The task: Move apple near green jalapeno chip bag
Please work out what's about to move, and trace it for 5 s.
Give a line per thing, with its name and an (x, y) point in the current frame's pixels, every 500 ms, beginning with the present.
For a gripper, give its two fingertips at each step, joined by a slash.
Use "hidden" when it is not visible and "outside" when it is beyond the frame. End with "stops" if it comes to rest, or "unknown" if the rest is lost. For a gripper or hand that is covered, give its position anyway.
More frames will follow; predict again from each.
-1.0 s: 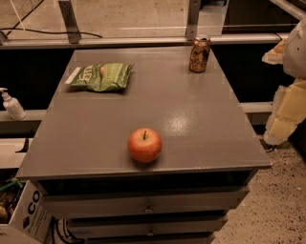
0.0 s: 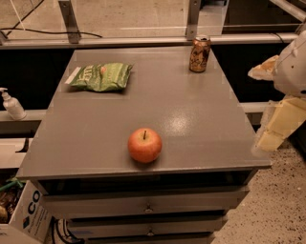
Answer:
red apple: (145, 145) (145, 145) (145, 145) (145, 145) (145, 145) (144, 146) (143, 147) (145, 144) (153, 133) (167, 103) (166, 100)
robot gripper: (249, 73)/(257, 153) (218, 90)/(227, 166) (181, 100)/(191, 175) (177, 100)/(185, 175) (161, 102)/(162, 175) (146, 109)/(142, 175) (140, 123)/(135, 173) (139, 129)/(133, 166) (148, 120)/(141, 149) (164, 90)/(154, 119) (164, 87)/(153, 117)

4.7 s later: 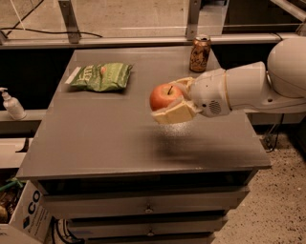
red apple: (166, 99) (166, 100) (160, 94) (145, 80) (137, 77) (134, 78) (134, 81) (137, 82) (137, 83) (133, 84) (133, 84)
robot gripper: (164, 87)/(153, 116) (164, 87)/(152, 117) (158, 81)/(145, 110) (145, 69)/(131, 95) (139, 66)/(125, 89) (135, 68)/(122, 89) (137, 70)/(122, 90) (139, 72)/(125, 93) (141, 73)/(126, 96) (141, 71)/(122, 104) (149, 65)/(124, 106)

